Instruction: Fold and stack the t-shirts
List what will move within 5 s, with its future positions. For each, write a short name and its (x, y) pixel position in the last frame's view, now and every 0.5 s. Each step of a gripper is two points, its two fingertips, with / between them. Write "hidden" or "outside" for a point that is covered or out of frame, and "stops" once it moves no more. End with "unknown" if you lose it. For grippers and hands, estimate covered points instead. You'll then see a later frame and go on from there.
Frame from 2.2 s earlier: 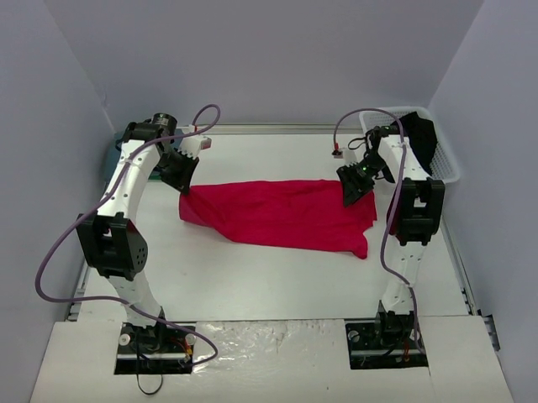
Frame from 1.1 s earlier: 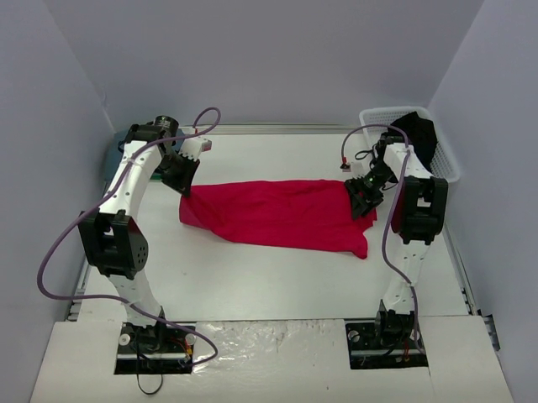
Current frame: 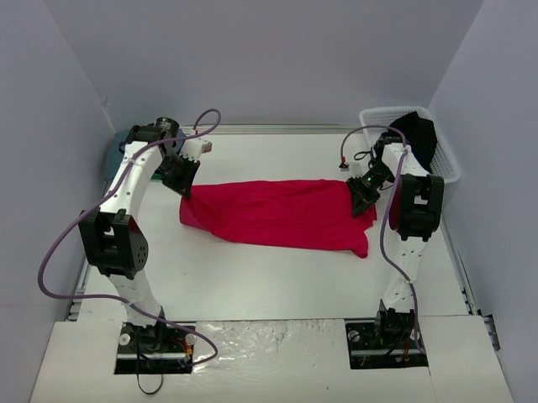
red t-shirt: (284, 212) (277, 182) (270, 156) (282, 167) (288, 191) (281, 167) (280, 157) (285, 151) (295, 158) (287, 157) (285, 172)
robot's left gripper: (187, 198)/(188, 198) (177, 161)/(178, 161) (166, 117)/(167, 117) (150, 151)/(151, 151) (155, 153)/(157, 153) (181, 123)/(182, 123) (134, 90)/(136, 90) (150, 136)/(151, 137) (132, 88)/(134, 88) (164, 120)/(165, 121) (150, 81)/(151, 81)
robot's right gripper: (352, 217)/(353, 217) (365, 162)/(367, 161) (376, 122)/(378, 121) (406, 131)/(408, 130) (411, 124)/(413, 124) (375, 114)/(376, 113) (425, 51)/(428, 50) (418, 104)/(420, 104) (444, 55)/(447, 55) (389, 92)/(392, 91) (388, 54)/(391, 53)

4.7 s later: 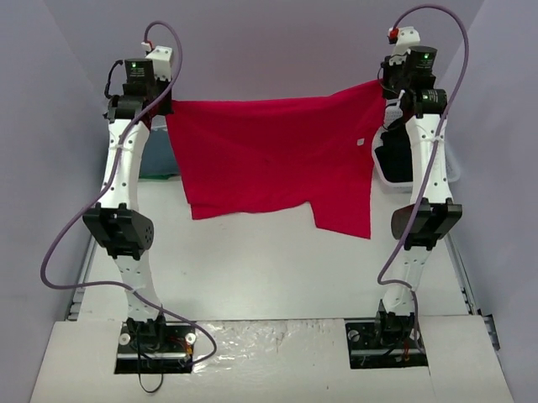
red t-shirt: (282, 155) (286, 180) (290, 204) (294, 223) (291, 213) (288, 203) stops
robot's left gripper: (165, 104)/(166, 104) (143, 89)/(145, 90) (158, 189)/(160, 189) (144, 168)/(146, 169) (178, 178)/(179, 179) (178, 157)/(196, 162) (171, 174)/(189, 182) (189, 191)/(190, 191) (198, 156)/(199, 156) (202, 157)/(203, 157) (201, 147)/(202, 147)
robot's right gripper: (383, 83)/(385, 83) (398, 60)/(400, 60) (392, 152)/(394, 152) (454, 123)/(457, 123) (394, 143)/(396, 143) (374, 148)/(405, 144) (376, 157)/(408, 149) (375, 175)/(377, 175) (350, 158)/(351, 158) (351, 164)/(352, 164) (349, 167)/(351, 166)

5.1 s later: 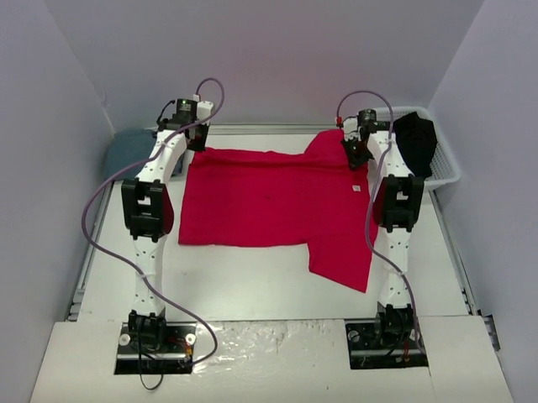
robot's left gripper: (201, 150)/(202, 150) (200, 153)/(201, 153) (201, 156)/(202, 156) (203, 153)/(204, 154) (195, 157)/(196, 158) (194, 156)/(195, 157) (193, 153)/(194, 153) (189, 148)/(190, 148) (172, 133)/(175, 134) (180, 204)/(182, 207) (187, 222)/(187, 223)
robot's right gripper: (349, 169)/(350, 169) (348, 168)/(350, 168) (345, 158)/(346, 157) (345, 160)/(346, 159) (358, 150)/(360, 149) (358, 183)/(360, 182) (359, 187)/(360, 187) (358, 189)/(359, 188) (355, 189)/(362, 184) (374, 223)/(384, 216) (377, 237)/(378, 236)

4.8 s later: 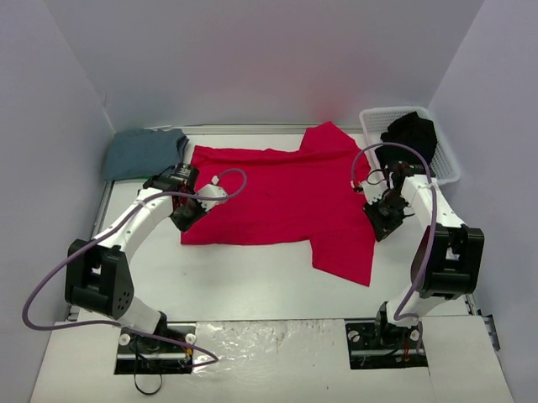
red t-shirt: (289, 199) (289, 199) (289, 199) (289, 200) (289, 209) (291, 222) stops
robot's left gripper: (185, 228)/(186, 229) (196, 210)/(197, 210) (202, 218)/(202, 219) (203, 226)/(204, 226) (201, 234)/(202, 234) (202, 251)/(203, 252) (214, 217)/(214, 218) (187, 178)/(188, 179) (159, 182)/(161, 182) (154, 181)/(155, 182) (157, 187)/(158, 187)
robot's right gripper: (378, 240)/(381, 238) (373, 223)/(374, 222) (369, 228)/(370, 227) (365, 239)/(366, 239) (366, 255)/(367, 255) (369, 275)/(370, 274) (369, 219)/(370, 219) (354, 186)/(355, 185) (334, 163)/(334, 162) (315, 166)/(316, 165) (312, 165)/(313, 164)

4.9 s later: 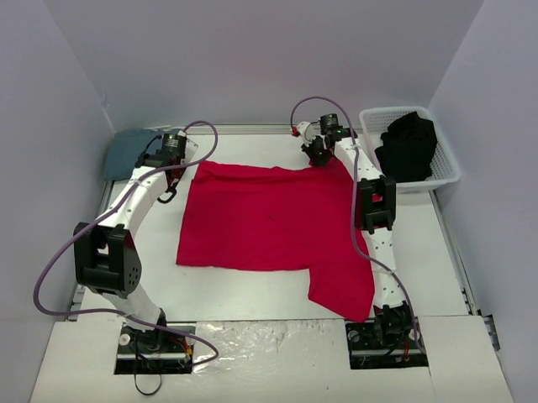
red t-shirt: (292, 224) (295, 215) (298, 207) stops
robot's left gripper: (156, 186)/(158, 187) (159, 188)/(160, 188) (164, 191)/(165, 192) (169, 186)/(170, 186) (180, 159)/(181, 159) (207, 162)/(207, 162) (210, 157)/(211, 157) (206, 153)/(207, 153) (204, 158)/(205, 158) stops
robot's right gripper: (312, 166)/(313, 165) (312, 156)/(313, 155) (314, 143)/(315, 142) (316, 134)/(317, 133) (334, 130)/(335, 129) (375, 203)/(376, 202) (394, 239)/(395, 239) (397, 243)/(399, 243) stops

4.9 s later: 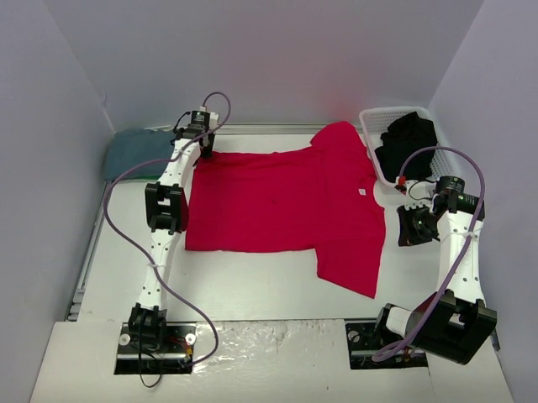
robot's left gripper: (203, 157)/(204, 157) (200, 153)/(201, 153) (197, 143)/(198, 144) (186, 129)/(189, 131) (196, 223)/(198, 226) (189, 244)/(191, 249) (192, 239)/(194, 246) (191, 242)/(192, 249) (180, 252)/(181, 254) (183, 239)/(184, 243) (187, 242)/(189, 247)
robot's right gripper: (399, 244)/(401, 243) (401, 244)/(403, 244) (401, 244)/(402, 244) (379, 227)/(386, 224) (355, 232)/(363, 224) (356, 232)/(367, 220) (366, 234)/(379, 222) (369, 237)/(383, 225) (370, 240)/(384, 228) (371, 242)/(385, 231) (371, 246)/(386, 234)

